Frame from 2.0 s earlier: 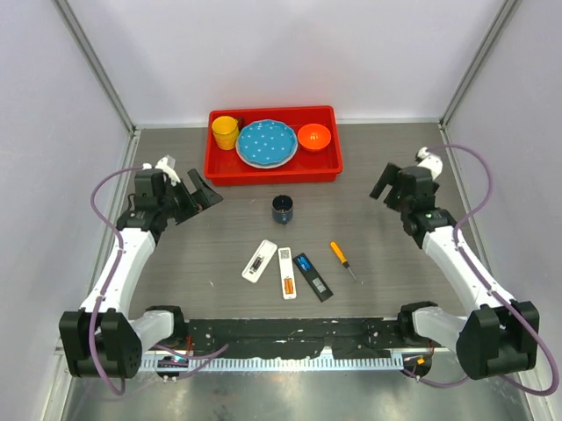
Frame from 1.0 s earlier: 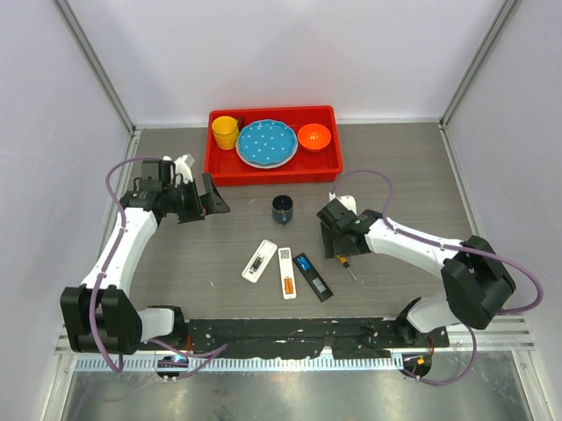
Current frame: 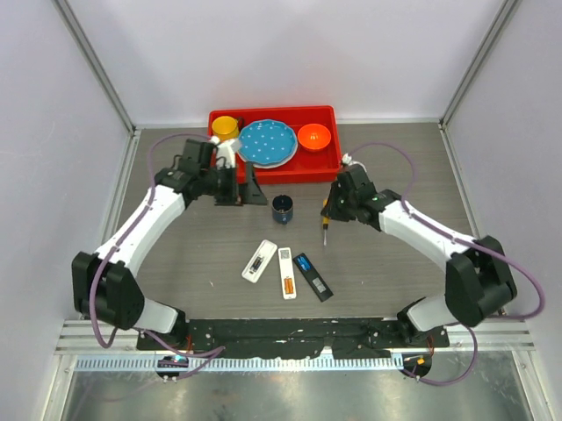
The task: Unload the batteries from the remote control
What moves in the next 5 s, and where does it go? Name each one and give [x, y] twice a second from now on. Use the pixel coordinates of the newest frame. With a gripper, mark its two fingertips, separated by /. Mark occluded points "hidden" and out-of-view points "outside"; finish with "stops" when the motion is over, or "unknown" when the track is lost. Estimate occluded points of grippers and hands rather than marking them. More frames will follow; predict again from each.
orange-handled screwdriver: [325, 221] [316, 199] [320, 197] [288, 178] [293, 175] [299, 183] [302, 188] [303, 190] [310, 197] [325, 208] [330, 220]
robot's left gripper: [245, 203]/[268, 202] [298, 213]/[318, 214] [318, 211]/[318, 211] [283, 189]/[283, 189] [298, 198]/[298, 198] [302, 204]/[302, 204] [300, 206]/[300, 206] [303, 210]/[303, 210] [293, 202]/[301, 209] [247, 229]/[274, 234] [266, 260]/[292, 266]
robot's right gripper: [324, 214]/[328, 215] [316, 192]/[319, 194] [318, 189]/[322, 191] [317, 164]/[338, 173] [297, 171]/[303, 173] [296, 173]/[299, 173] [305, 171]/[306, 171] [306, 171]/[306, 171] [308, 178]/[310, 179] [327, 190]/[330, 191] [331, 200]/[335, 201]

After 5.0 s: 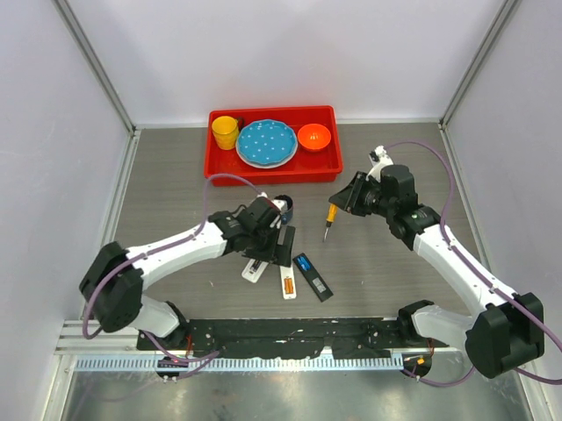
orange-handled screwdriver: [330, 219] [331, 223] [332, 223] [337, 219] [377, 220] [379, 223] [367, 227] [358, 225] [352, 222] [348, 222] [346, 231]
slim white remote control: [287, 273] [287, 273] [288, 272] [292, 253] [328, 247] [338, 247] stops
orange battery: [291, 285] [290, 285] [287, 284] [290, 265] [324, 258] hidden hidden [328, 253] [328, 253] hidden [327, 253]
orange battery: [286, 286] [286, 286] [283, 283] [287, 265] [320, 256] hidden hidden [328, 251] [328, 251] hidden [325, 251]
robot's left gripper: [265, 258]/[290, 264] [277, 268]/[295, 272] [289, 268]/[294, 270] [295, 243]/[304, 246] [340, 236]/[348, 240] [328, 241]/[346, 253] [306, 255]/[324, 266] [312, 254]/[325, 263] [315, 254]/[324, 261] [314, 254]/[324, 260] [299, 258]/[317, 270]
robot's right gripper: [331, 200]/[335, 201] [333, 202]/[337, 203] [334, 203]/[337, 204] [340, 198]/[344, 199] [392, 197]/[397, 199] [390, 206]/[395, 208] [373, 207]/[378, 209] [362, 203]/[367, 204] [357, 201]/[362, 203] [351, 203]/[356, 204] [352, 212]/[356, 214]

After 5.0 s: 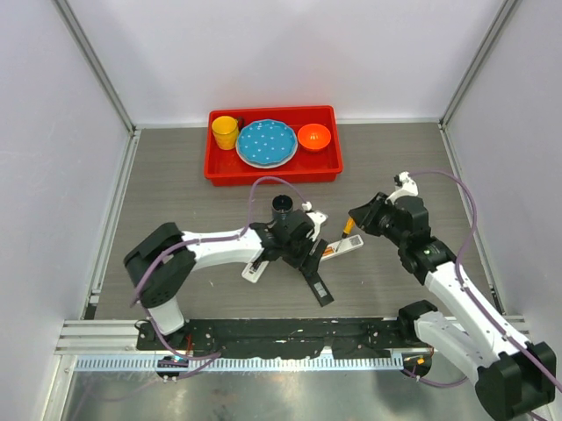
robot's left gripper: [299, 258]/[317, 270] [297, 249]/[317, 263] [291, 247]/[312, 263] [303, 247]/[321, 265] [315, 246]/[324, 256] [318, 251]/[329, 264] [319, 245]/[334, 263] [320, 250]/[332, 263] [321, 254]/[331, 266] stops

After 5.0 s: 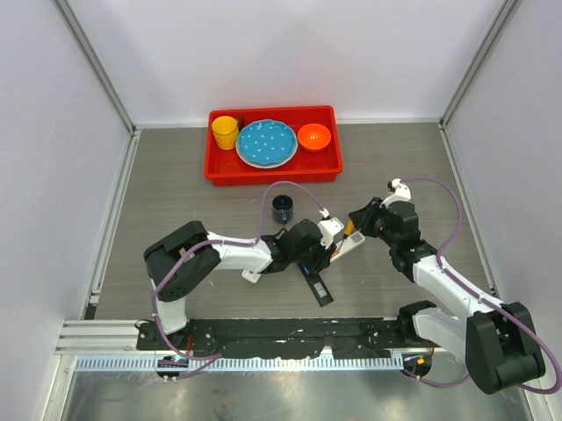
orange battery: [334, 255] [334, 255] [334, 255] [334, 255] hidden hidden hidden [324, 257] [321, 271] stops
robot's right gripper: [352, 215]/[356, 216] [350, 216]/[354, 217] [346, 215]/[350, 216] [345, 214]/[349, 215] [338, 212]/[342, 213] [339, 215]/[343, 216] [342, 214]/[346, 214] [345, 211]/[349, 212] [345, 211]/[349, 212] stops

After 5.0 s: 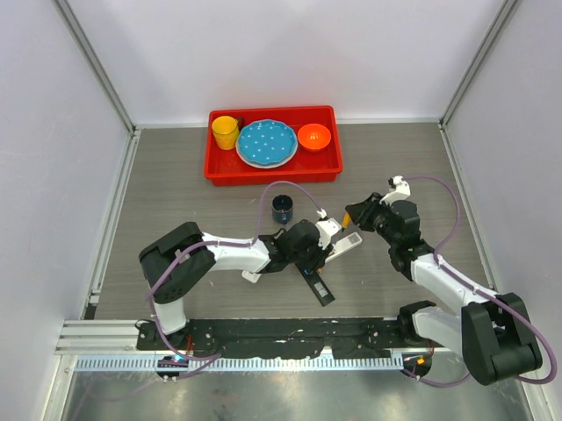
orange-handled screwdriver: [343, 226] [341, 228] [341, 229] [340, 228] [336, 229] [335, 231] [342, 232] [348, 230] [349, 232] [347, 236] [345, 239]
robot's left gripper: [317, 257]/[324, 264] [317, 257]/[324, 264] [317, 257]/[324, 264] [317, 257]/[324, 264] [317, 257]/[323, 264] [317, 257]/[323, 264] [316, 257]/[325, 266] [325, 266]/[336, 278] [330, 267]/[340, 278] [321, 259]/[328, 265] [322, 261]/[328, 266]
robot's right gripper: [348, 207]/[352, 208] [345, 209]/[349, 210] [343, 212]/[348, 213] [342, 211]/[346, 212] [334, 211]/[337, 213] [336, 216]/[340, 217] [344, 213]/[348, 215] [350, 210]/[355, 212] [353, 214]/[357, 215] [349, 219]/[354, 220] [347, 219]/[352, 220]

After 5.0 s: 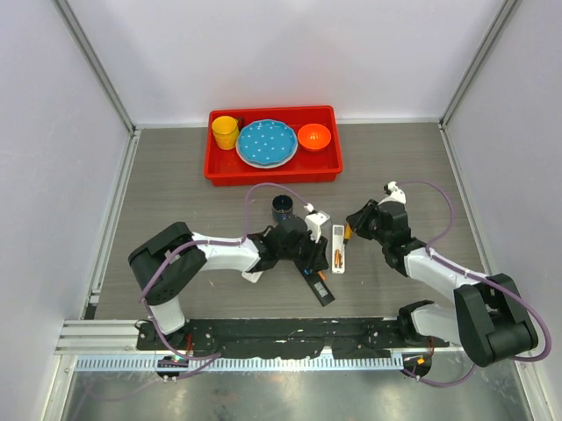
orange-handled screwdriver: [346, 239] [340, 238] [334, 237] [332, 232] [331, 227] [323, 225] [314, 224] [309, 224] [310, 226] [317, 228] [324, 231]
orange battery: [337, 258] hidden hidden hidden [311, 261] stops
robot's left gripper: [322, 261]/[328, 266] [320, 261]/[326, 266] [318, 258]/[324, 263] [318, 242]/[327, 247] [333, 240]/[334, 240] [318, 229]/[319, 229] [308, 234]/[308, 235] [306, 239]/[306, 239] [306, 239]/[307, 239] [291, 232]/[303, 240] [261, 242]/[280, 250]
robot's right gripper: [348, 218]/[353, 220] [340, 220]/[345, 222] [336, 217]/[341, 218] [335, 208]/[339, 209] [335, 205]/[339, 206] [328, 198]/[343, 203] [323, 197]/[334, 199] [316, 204]/[321, 206] [314, 207]/[315, 208] [320, 209]/[323, 209] [329, 213]/[333, 214]

